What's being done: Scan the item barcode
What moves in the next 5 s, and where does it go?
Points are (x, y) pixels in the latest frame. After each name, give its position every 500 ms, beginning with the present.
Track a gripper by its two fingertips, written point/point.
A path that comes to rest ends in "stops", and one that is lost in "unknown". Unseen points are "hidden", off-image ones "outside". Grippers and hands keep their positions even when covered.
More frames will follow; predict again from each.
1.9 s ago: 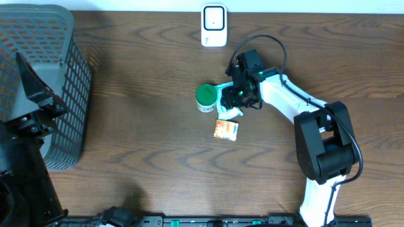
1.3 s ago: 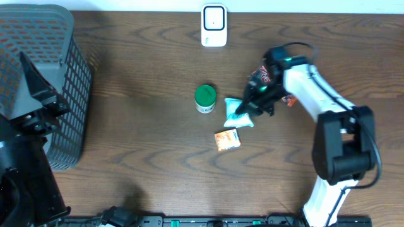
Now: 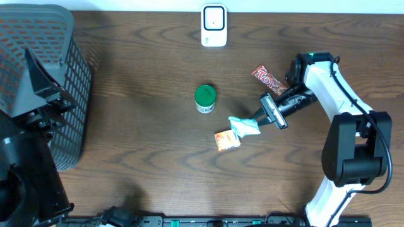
light teal wipes pack: (244, 127) (237, 99) (235, 113) (235, 113) (235, 113) (236, 114) (234, 118) (217, 123) (210, 125) stops
small orange packet: (227, 140) (227, 140) (228, 141) (228, 141) (228, 141) (228, 141) (227, 142) (220, 150) (217, 153) stops
robot's left gripper: outside/(33, 50) outside/(27, 56) outside/(20, 67) outside/(20, 67) outside/(19, 68) outside/(16, 71) outside/(16, 71) outside/(16, 71) outside/(17, 71) outside/(10, 75) outside
robot's right gripper: (244, 126)/(244, 126) (237, 99)/(237, 100) (251, 103)/(268, 110) (222, 99)/(250, 99) (216, 104)/(239, 100) (227, 114)/(240, 111) (229, 115)/(229, 115) (229, 110)/(229, 110) (207, 128)/(229, 123) (194, 126)/(218, 116) (196, 130)/(220, 121)

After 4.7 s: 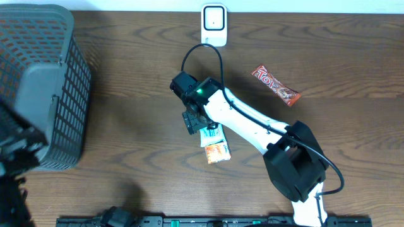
light teal wipes pack: (210, 125) (211, 125) (213, 125) (202, 139) (188, 147) (177, 153) (177, 153) (181, 153) (183, 151) (180, 149) (173, 157)
small orange packet: (217, 153) (217, 153) (217, 153) (216, 163) (214, 167) (213, 170) (213, 170) (213, 170) (213, 170) hidden (213, 170)
robot's right gripper: (196, 126)/(220, 117) (195, 132)/(218, 123) (214, 128)/(214, 128) (193, 137)/(193, 137) (186, 132)/(201, 129) (165, 160)/(191, 146) (165, 160)/(189, 148) (175, 159)/(198, 149) (171, 161)/(196, 147) (178, 165)/(189, 156) (177, 164)/(177, 163)

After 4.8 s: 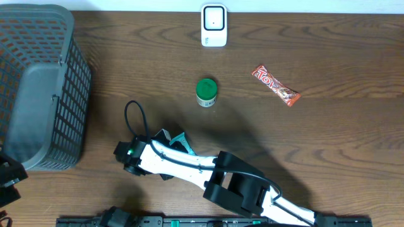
light teal wipes pack: (179, 150) (167, 158) (169, 133) (164, 129) (176, 114) hidden hidden (220, 13) (229, 13) (281, 8) hidden
robot's right gripper: (187, 160)/(187, 159) (168, 169)/(169, 169) (172, 139)/(172, 139) (164, 145)/(164, 144) (181, 131)/(181, 131) (193, 39)/(193, 38) (222, 10)/(222, 9) (226, 18)/(226, 17) (229, 14)/(229, 13) (277, 5)/(277, 4) (396, 71)/(397, 71)

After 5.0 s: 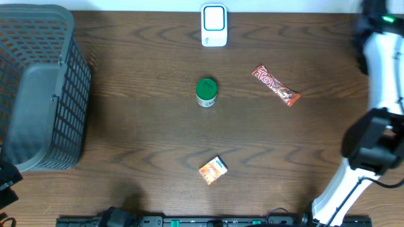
red candy bar: (276, 86) (276, 86) (276, 86) (276, 86) (276, 86) (275, 86) (272, 87) (270, 88) (270, 88) (259, 105) (256, 110)
robot's right gripper: (396, 71)/(397, 71) outside (363, 83)/(400, 86) (272, 72)/(298, 66) (264, 85)/(279, 79) (277, 97)/(293, 90) (271, 81)/(285, 72) (265, 89)/(278, 80) (267, 87)/(267, 87) (251, 103)/(251, 103) (234, 106)/(256, 95)

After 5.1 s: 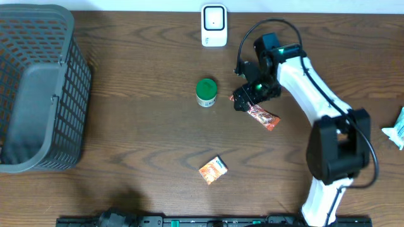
red candy bar: (255, 111) (253, 112) (251, 115) (249, 117) (251, 117) (254, 116) (256, 115) (258, 115) (258, 114) (250, 116) (236, 120)
robot's right gripper: (237, 109)/(256, 99) (239, 117)/(251, 108) (250, 111)/(250, 111) (242, 116)/(242, 116) (247, 117)/(250, 117) (261, 110)/(288, 108) (249, 93)/(279, 85) (239, 117)/(266, 106) (248, 120)/(264, 114) (260, 121)/(260, 121) (233, 124)/(233, 124)

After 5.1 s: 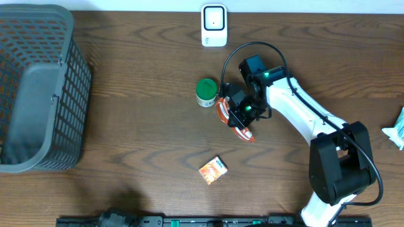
red candy bar: (234, 121) (230, 127) (227, 124) (222, 120) (230, 57) (229, 24) (232, 18) (233, 25) (237, 28) hidden (393, 106)
robot's right gripper: (230, 124)/(230, 124) (226, 132)/(226, 132) (222, 130)/(222, 130) (220, 124)/(220, 124) (228, 50)/(228, 50) (229, 20)/(229, 20) (231, 12)/(231, 12) (230, 20)/(230, 20) (267, 11)/(267, 11) (382, 58)/(382, 58) (388, 115)/(391, 116)

